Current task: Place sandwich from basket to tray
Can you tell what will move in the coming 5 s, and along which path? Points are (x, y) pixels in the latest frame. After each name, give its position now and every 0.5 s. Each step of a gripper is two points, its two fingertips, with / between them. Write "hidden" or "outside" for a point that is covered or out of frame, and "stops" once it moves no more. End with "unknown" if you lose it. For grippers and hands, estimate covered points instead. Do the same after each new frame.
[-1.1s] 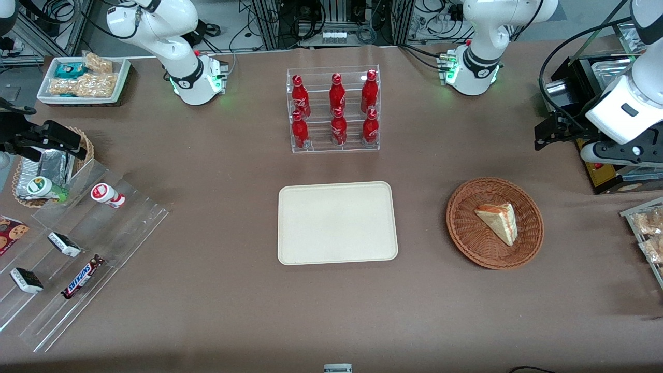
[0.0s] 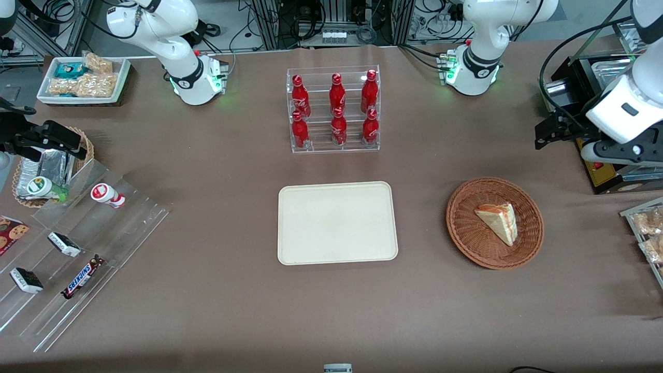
triangular sandwich: (499, 222) (499, 222) (499, 222) (499, 222) (499, 222) (480, 228) (460, 235) (410, 237) (353, 236) (338, 226) (338, 224)
gripper: (538, 145)/(582, 149) (524, 179)/(563, 182) (513, 206)/(547, 205) (503, 214)/(530, 203) (499, 221)/(513, 199) (501, 219)/(508, 206) (477, 227)/(481, 222) (396, 223)/(400, 221) (351, 220)/(355, 219) (337, 210)/(341, 209) (331, 209)/(342, 207)

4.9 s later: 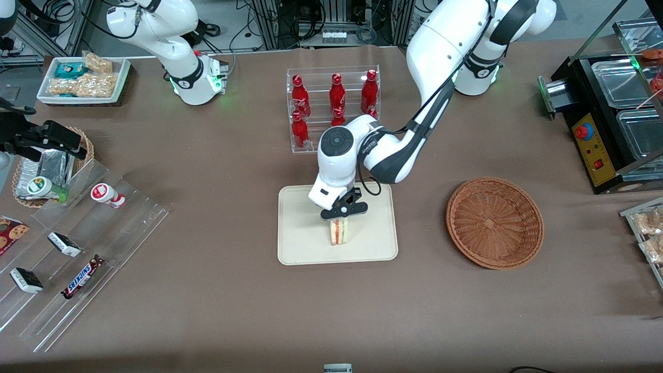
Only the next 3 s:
gripper: (336, 209)/(341, 208) (321, 211)/(348, 205) (366, 214)/(398, 203) (439, 220)/(471, 211) (506, 190)/(542, 186) (543, 158)/(583, 159) (544, 152)/(585, 154)

